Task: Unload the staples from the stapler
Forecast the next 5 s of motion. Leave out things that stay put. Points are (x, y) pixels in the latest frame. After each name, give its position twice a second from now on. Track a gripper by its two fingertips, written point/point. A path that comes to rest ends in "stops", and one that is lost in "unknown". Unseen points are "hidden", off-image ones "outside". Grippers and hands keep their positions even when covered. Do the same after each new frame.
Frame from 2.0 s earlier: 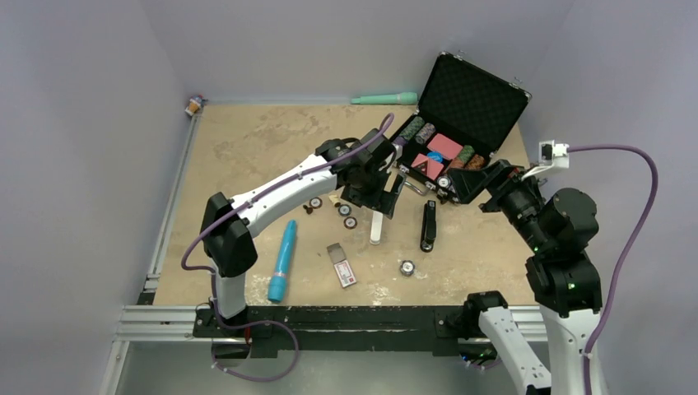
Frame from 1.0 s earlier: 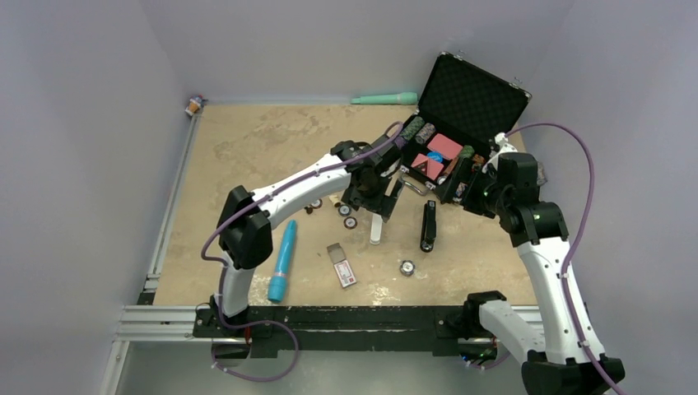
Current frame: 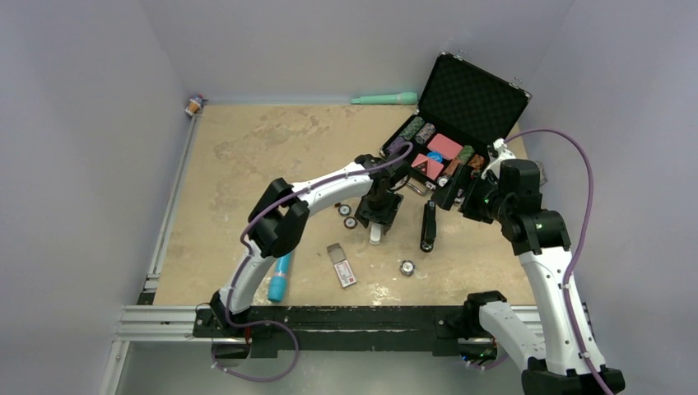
white stapler: (376, 226) (374, 221) (373, 214) (364, 193) (371, 152) (386, 123) (390, 116) stops
robot's left gripper: (368, 227)/(386, 233) (373, 231)/(382, 234) (373, 223)/(382, 226) (359, 194)/(368, 196) (365, 150)/(372, 148) (383, 126)/(386, 123) (384, 124)/(387, 121) (387, 120)/(389, 116) (389, 119)/(391, 116) (393, 123)/(395, 120) (393, 123)/(396, 121)
robot's right gripper: (434, 196)/(461, 205) (434, 196)/(461, 205) (433, 191)/(461, 199) (420, 183)/(443, 187) (413, 154)/(423, 151) (417, 126)/(420, 122) (418, 117)/(418, 113) (405, 113)/(404, 112) (399, 105)/(396, 104) (396, 107)/(394, 105) (393, 106)/(391, 106)

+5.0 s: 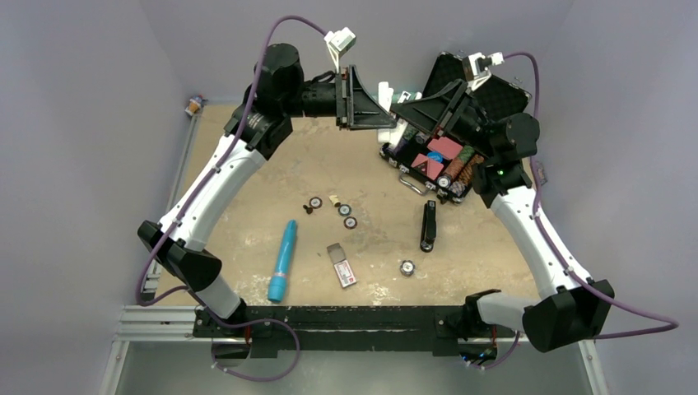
white stapler: (393, 117) (392, 120) (394, 141) (397, 163) (397, 176) (395, 185) (392, 196) (392, 199) (391, 200) (392, 197) (394, 193)
robot's left gripper: (393, 123)/(396, 121) (391, 127)/(394, 125) (367, 142)/(384, 133) (333, 144)/(357, 133) (277, 150)/(305, 138) (311, 164)/(337, 158) (362, 165)/(370, 163) (385, 173)/(385, 173) (388, 179)/(388, 179) (385, 180)/(385, 180) (383, 184)/(383, 184)
robot's right gripper: (393, 106)/(391, 106) (391, 111)/(390, 112) (389, 124)/(392, 125) (395, 153)/(400, 154) (396, 166)/(402, 167) (392, 178)/(398, 180) (389, 190)/(395, 192) stops

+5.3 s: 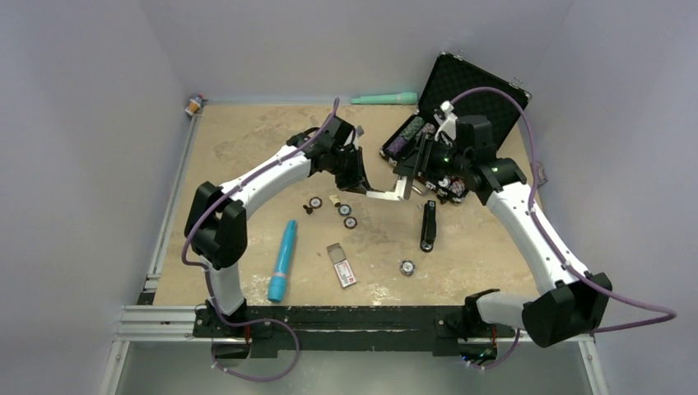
white stapler: (395, 190) (396, 179) (396, 167) (396, 156) (400, 136) (403, 128) (404, 126) (402, 125) (400, 125) (397, 124) (375, 125)
robot's left gripper: (372, 193)/(372, 193) (353, 201)/(353, 201) (335, 185)/(359, 187) (326, 158)/(346, 168) (349, 134)/(352, 152) (375, 135)/(376, 151) (388, 134)/(391, 146) (394, 136)/(396, 147) (400, 140)/(403, 148) (398, 142)/(401, 147) (376, 145)/(382, 148)
robot's right gripper: (397, 170)/(404, 171) (401, 159)/(408, 162) (398, 155)/(404, 157) (395, 146)/(400, 148) (398, 123)/(398, 120) (401, 119)/(400, 115) (402, 117)/(400, 112) (400, 116)/(398, 112) (395, 116)/(393, 112) (392, 117)/(390, 114) (387, 123)/(391, 118)

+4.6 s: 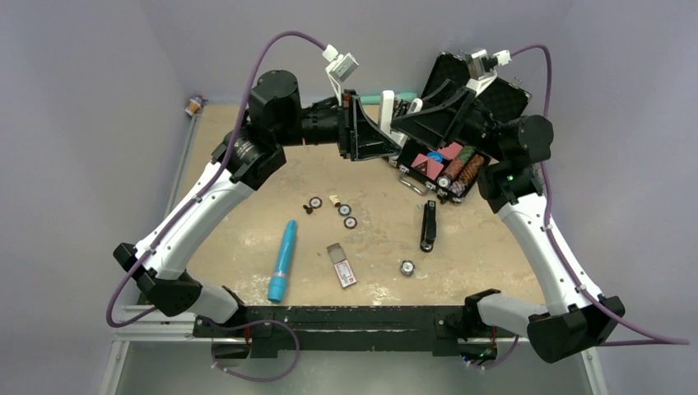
white stapler: (396, 124) (359, 130) (293, 156) (282, 173) (289, 177) (292, 180) stops
robot's left gripper: (397, 142)/(400, 147) (357, 143)/(364, 145) (291, 171)/(301, 170) (278, 189)/(288, 187) (287, 190)/(296, 189) (290, 192)/(299, 191) (288, 193)/(304, 192) (282, 186)/(307, 183) (270, 189)/(297, 184) (266, 228)/(292, 221) (267, 247)/(292, 240)
robot's right gripper: (392, 121)/(388, 112) (386, 124)/(394, 120) (389, 141)/(404, 140) (394, 155)/(414, 156) (399, 156)/(421, 159) (399, 153)/(423, 156) (397, 152)/(421, 156) (399, 154)/(424, 157) (402, 171)/(428, 178) (409, 198)/(437, 212) (413, 208)/(439, 221)

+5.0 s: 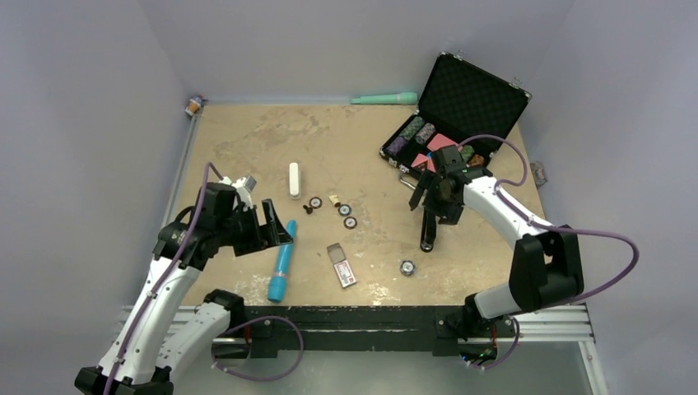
black stapler: (429, 226) (429, 226) (429, 226) (429, 226) (427, 224) (422, 218) (403, 194) (378, 178) (368, 150) (370, 133) (369, 131)
robot's left gripper: (266, 246)/(291, 239) (266, 240)/(292, 233) (269, 231)/(294, 223) (270, 228)/(295, 219) (272, 222)/(297, 214) (272, 221)/(297, 212) (283, 210)/(304, 204) (318, 178)/(329, 176) (344, 165)/(348, 166) (352, 156)/(355, 161) (359, 152)/(364, 159)
robot's right gripper: (413, 209)/(439, 221) (420, 224)/(439, 231) (423, 225)/(438, 230) (426, 227)/(435, 229) (423, 231)/(435, 233) (423, 231)/(431, 232) (400, 202)/(407, 203) (377, 185)/(382, 186) (367, 159)/(368, 160) (371, 144)/(370, 145) (369, 144)/(369, 144)

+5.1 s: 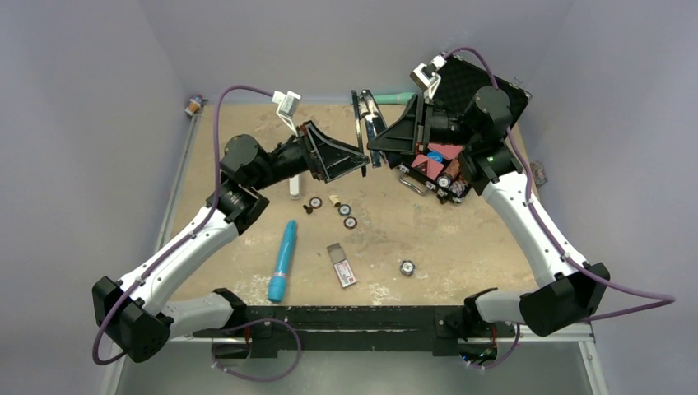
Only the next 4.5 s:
black stapler: (369, 131) (368, 131) (365, 134) (361, 167) (353, 186) (351, 188) (352, 179) (353, 174) (353, 166) (353, 166)
robot's left gripper: (362, 151)/(368, 157) (373, 150)/(378, 155) (373, 155)/(377, 157) (355, 185)/(364, 185) (346, 205)/(357, 203) (349, 205)/(360, 203) (351, 194)/(363, 188) (357, 192)/(368, 185) (359, 187)/(370, 180) (358, 187)/(369, 180)
robot's right gripper: (369, 144)/(368, 145) (367, 145)/(366, 145) (366, 146)/(366, 146) (367, 157)/(377, 158) (383, 175)/(385, 175) (380, 190)/(380, 190) (372, 190)/(372, 190) (368, 189)/(368, 189) (368, 194)/(368, 194) (367, 194)/(367, 194)

